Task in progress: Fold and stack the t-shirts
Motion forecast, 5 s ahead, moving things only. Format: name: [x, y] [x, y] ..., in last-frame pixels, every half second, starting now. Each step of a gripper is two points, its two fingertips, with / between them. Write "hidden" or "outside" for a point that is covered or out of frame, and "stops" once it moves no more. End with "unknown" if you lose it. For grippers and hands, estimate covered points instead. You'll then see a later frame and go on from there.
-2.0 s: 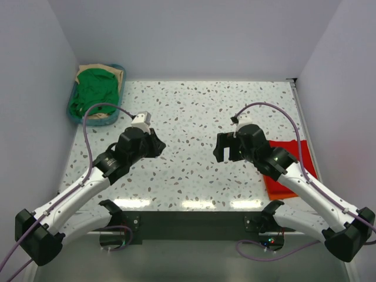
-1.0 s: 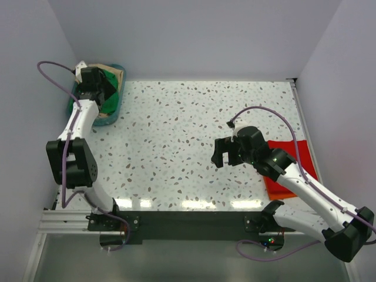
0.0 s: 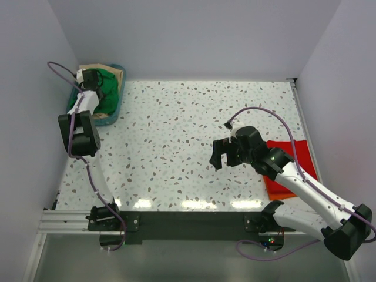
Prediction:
green t-shirt: [95, 92] [98, 88] [101, 75] [125, 69] [163, 109] [173, 139] [173, 139] [173, 139] [173, 139] [174, 139] [180, 138]
robot's left gripper: [98, 100]/[98, 100] [93, 82]/[93, 82] [84, 38]/[84, 38] outside [132, 55]/[134, 53] [142, 124]/[147, 120] [166, 151]/[175, 151] [170, 150]/[178, 151] [171, 154]/[171, 154] [166, 142]/[166, 142] [142, 120]/[142, 120]
robot's right gripper: [210, 161]/[228, 155] [210, 162]/[228, 156] [209, 160]/[227, 154] [207, 151]/[225, 147] [207, 146]/[225, 144] [200, 150]/[218, 148] [213, 137]/[229, 141] [212, 135]/[227, 141] [214, 134]/[228, 140] [220, 135]/[220, 135] [236, 112]/[236, 112]

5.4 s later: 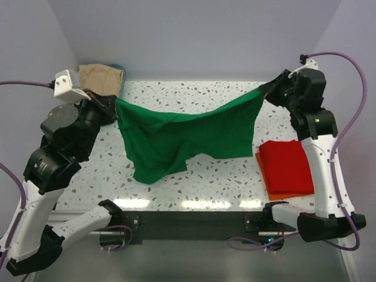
green t-shirt: [185, 136] [185, 104] [173, 45] [183, 99] [184, 118] [184, 120] [184, 120] [184, 120] [184, 120] [183, 121] [181, 130]
robot's left gripper: [116, 95]/[116, 95] [130, 51]/[130, 51] outside [122, 101]/[122, 101] [125, 153]/[131, 147] [131, 164]/[138, 157] [129, 156]/[136, 150] [134, 148]/[136, 147] [133, 148]/[133, 148] [129, 148]/[129, 148] [123, 164]/[123, 164]
robot's right gripper: [261, 87]/[261, 87] [251, 65]/[251, 65] [260, 26]/[260, 26] [241, 117]/[242, 118] [239, 147]/[250, 155] [242, 146]/[253, 153] [243, 145]/[253, 151] [244, 146]/[252, 152] [247, 145]/[253, 149] [250, 146]/[250, 146] [251, 156]/[251, 156]

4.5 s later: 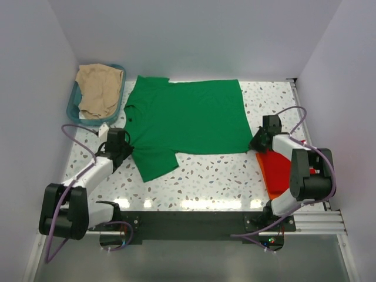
green t-shirt: [183, 121] [181, 131] [181, 128] [180, 121] [179, 119] [179, 119] [179, 119] [179, 119] [179, 119] [178, 120] [179, 129]
robot's left gripper: [129, 148]/[129, 148] [122, 165]/[122, 165] [127, 149]/[127, 149] [126, 131]/[126, 131] [125, 126]/[125, 126] [124, 128]/[124, 128] [118, 129]/[126, 120] [119, 146]/[125, 138] [120, 147]/[126, 139] [121, 141]/[121, 141] [116, 150]/[116, 150]
robot's right gripper: [250, 147]/[250, 147] [251, 156]/[251, 156] [250, 143]/[250, 143] [245, 131]/[245, 131] [245, 125]/[245, 125] [244, 123]/[244, 123] [241, 121]/[250, 128] [242, 135]/[250, 141] [241, 133]/[247, 139] [243, 137]/[243, 137] [248, 149]/[248, 149]

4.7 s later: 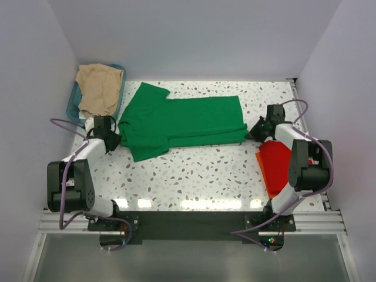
green t-shirt: [178, 122] [180, 133] [181, 143] stops
robot's left gripper: [118, 142]/[118, 142] [115, 159]/[115, 159] [114, 161]/[122, 151] [129, 182]/[137, 174] [129, 183]/[135, 176] [133, 179]/[133, 179] [137, 155]/[137, 155] [135, 134]/[135, 134] [140, 123]/[140, 123] [137, 122]/[145, 116] [145, 132]/[152, 126]
robot's right gripper: [246, 137]/[246, 137] [251, 160]/[251, 160] [242, 157]/[251, 162] [189, 166]/[198, 165] [169, 175]/[178, 172] [166, 174]/[169, 174] [160, 161]/[160, 161] [161, 142]/[161, 142] [166, 134]/[166, 134] [172, 133]/[183, 133] [201, 151]/[205, 151]

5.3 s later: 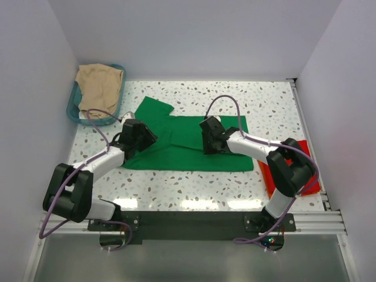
green t-shirt: [181, 141] [181, 141] [181, 141] [181, 141] [181, 141] [181, 141] [181, 141] [181, 141] [181, 141] [182, 138] [183, 131]
robot's left gripper: [149, 142]/[156, 137] [150, 142]/[157, 137] [150, 142]/[157, 137] [145, 123]/[152, 118] [142, 98]/[151, 95] [138, 97]/[149, 96] [145, 97]/[153, 96] [148, 96]/[149, 96] [150, 97]/[150, 97] [152, 93]/[152, 93] [151, 75]/[151, 75]
robot's right gripper: [205, 152]/[210, 151] [209, 152]/[213, 152] [212, 143]/[219, 143] [220, 130]/[228, 131] [229, 113]/[236, 116] [231, 111]/[237, 114] [237, 114]/[243, 117] [240, 116]/[246, 119] [240, 115]/[245, 117] [242, 114]/[242, 114] [247, 108]/[247, 108]

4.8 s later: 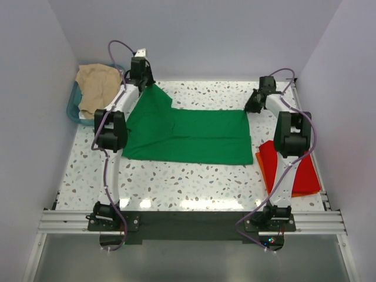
green t-shirt: [183, 132] [183, 129] [183, 128] [184, 133] [185, 138] stops
robot's left gripper: [152, 79]/[152, 79] [149, 79]/[149, 79] [143, 83]/[143, 83] [138, 98]/[138, 98] [136, 113]/[136, 113] [132, 126]/[132, 126] [128, 130]/[133, 126] [144, 117]/[151, 114] [155, 124]/[161, 121] [161, 133]/[163, 132] [164, 137]/[168, 135]
robot's right gripper: [245, 110]/[245, 110] [246, 111]/[246, 111] [248, 114]/[248, 114] [251, 125]/[251, 125] [250, 131]/[250, 131] [249, 136]/[251, 138] [247, 129]/[252, 133] [220, 129]/[225, 131] stops

